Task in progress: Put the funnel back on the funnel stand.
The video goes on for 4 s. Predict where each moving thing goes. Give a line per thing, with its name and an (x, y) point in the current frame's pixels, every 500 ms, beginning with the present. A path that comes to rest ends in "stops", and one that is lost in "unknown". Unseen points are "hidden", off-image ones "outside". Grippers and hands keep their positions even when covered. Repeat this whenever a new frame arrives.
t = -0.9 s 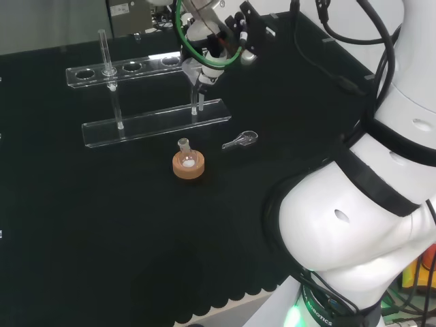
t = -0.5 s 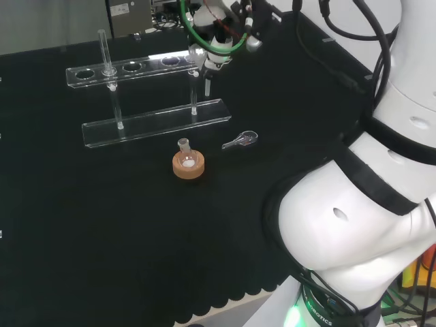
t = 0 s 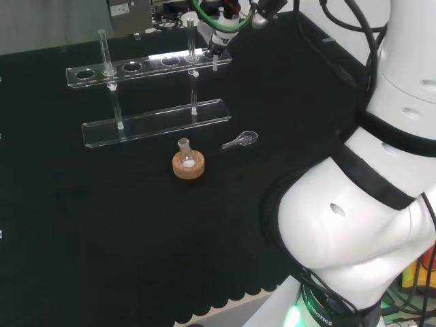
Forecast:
translucent plastic funnel: (214, 42) (217, 18) (217, 16) (215, 24) (215, 30) (215, 39) (213, 49) stops
robot's hand: (218, 32) (221, 10) (220, 9) (217, 17) (215, 23) (215, 32) (218, 36) (211, 30) (215, 20)

